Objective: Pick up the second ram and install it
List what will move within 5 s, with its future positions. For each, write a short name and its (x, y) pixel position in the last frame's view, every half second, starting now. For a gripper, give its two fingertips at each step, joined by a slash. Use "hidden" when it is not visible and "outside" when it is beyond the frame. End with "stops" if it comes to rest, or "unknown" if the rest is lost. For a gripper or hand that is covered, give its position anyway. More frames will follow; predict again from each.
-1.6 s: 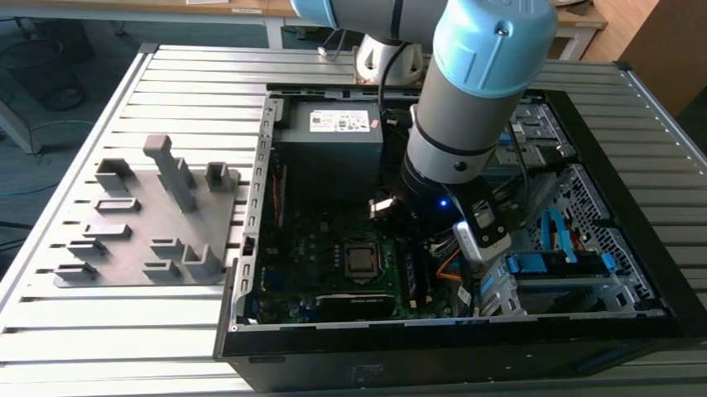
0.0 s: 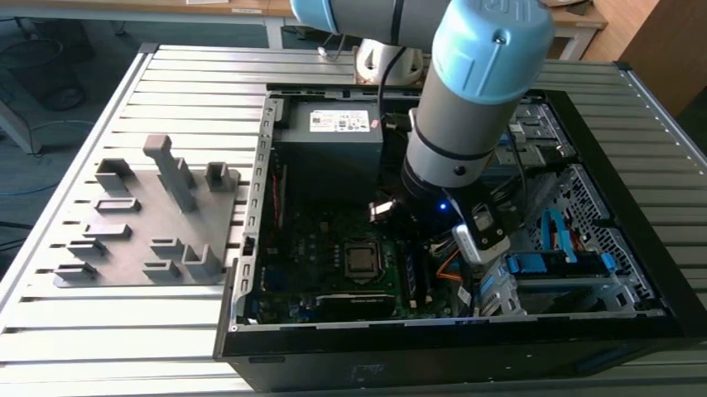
gripper: (410, 249)/(407, 249) (410, 249)/(407, 249) (410, 249)/(407, 249) (412, 250)/(404, 249) (412, 249)/(404, 249) (415, 241)/(407, 241) (414, 229)/(414, 229) (416, 220)/(416, 220) stops

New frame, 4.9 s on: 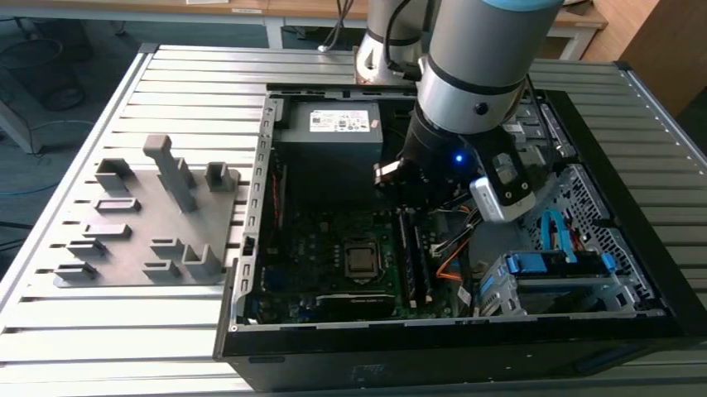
gripper: (416, 220)/(416, 220) (414, 218)/(414, 218) (411, 210)/(411, 210) (408, 207)/(408, 207) (407, 210)/(407, 210) (405, 213)/(405, 213) (403, 217)/(403, 217) (404, 215)/(404, 215) (406, 216)/(405, 216) (407, 230)/(407, 230) (409, 241)/(408, 241)

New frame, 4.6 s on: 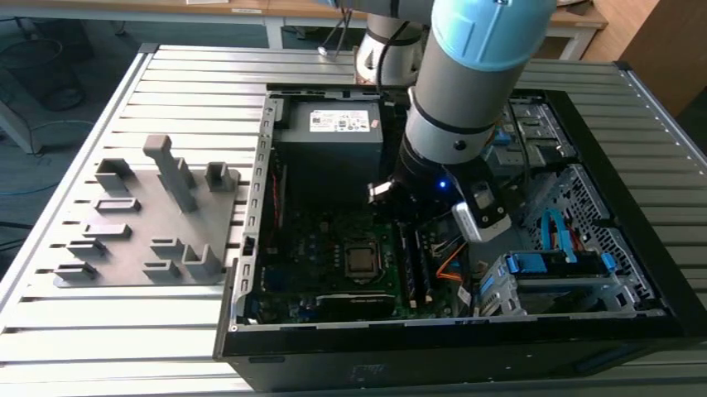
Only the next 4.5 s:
gripper: (407, 232)/(407, 232) (409, 244)/(409, 244) (410, 255)/(410, 255) (411, 265)/(411, 265) (411, 271)/(411, 271) (410, 273)/(410, 273) (411, 271)/(411, 271) (412, 263)/(412, 263) (409, 248)/(409, 248) (409, 239)/(409, 239)

